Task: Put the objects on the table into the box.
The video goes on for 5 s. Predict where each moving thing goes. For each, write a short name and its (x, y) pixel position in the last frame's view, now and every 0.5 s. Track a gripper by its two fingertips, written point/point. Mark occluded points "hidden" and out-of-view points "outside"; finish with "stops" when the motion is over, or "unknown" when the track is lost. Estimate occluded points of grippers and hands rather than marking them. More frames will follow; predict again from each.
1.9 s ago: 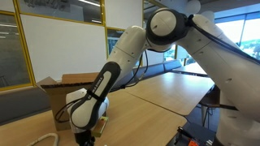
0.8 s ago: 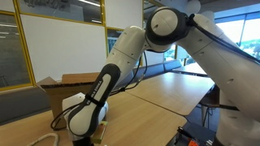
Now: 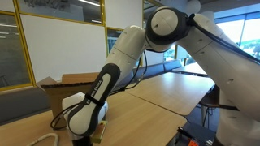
white rope: (55, 141) (54, 139) (62, 126) (71, 101) (70, 75) (74, 58) (79, 70) (83, 87) (84, 93) stops
gripper: outside outside (77, 116)/(75, 118) (74, 72)/(72, 73) (72, 40)/(69, 41) (78, 21)/(76, 21) (84, 39)/(82, 40) (86, 67)/(84, 67) (89, 84)/(87, 85) (92, 96)/(90, 97) (92, 89)/(86, 93)

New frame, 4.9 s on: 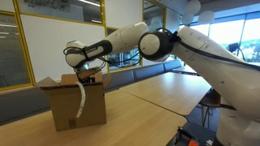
gripper: (93, 91)/(87, 95) (90, 75)/(79, 80) (88, 62)/(76, 66) (84, 58)/(71, 62) (85, 62)/(69, 65) (85, 72)/(67, 73) (89, 84)/(72, 87) (90, 92)/(74, 95) (88, 94)/(72, 97) (83, 97)/(76, 98) (79, 93)/(78, 94)

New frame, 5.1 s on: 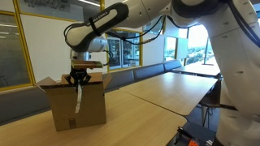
white rope: (79, 92) (80, 81) (82, 71) (82, 81) (83, 85) hidden hidden hidden hidden hidden hidden
gripper: (79, 92)/(77, 92) (80, 73)/(78, 73) (81, 60)/(80, 60) (81, 76)/(80, 77) (84, 87)/(83, 88) (86, 95)/(85, 96) (90, 92)/(83, 96) (87, 78)/(77, 83) (91, 53)/(80, 56) (105, 38)/(94, 40) (114, 39)/(103, 41)

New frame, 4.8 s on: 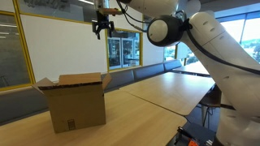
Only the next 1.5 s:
gripper: (111, 37)/(100, 39) (118, 45)/(108, 46) (122, 51)/(113, 52) (123, 51)/(114, 52)

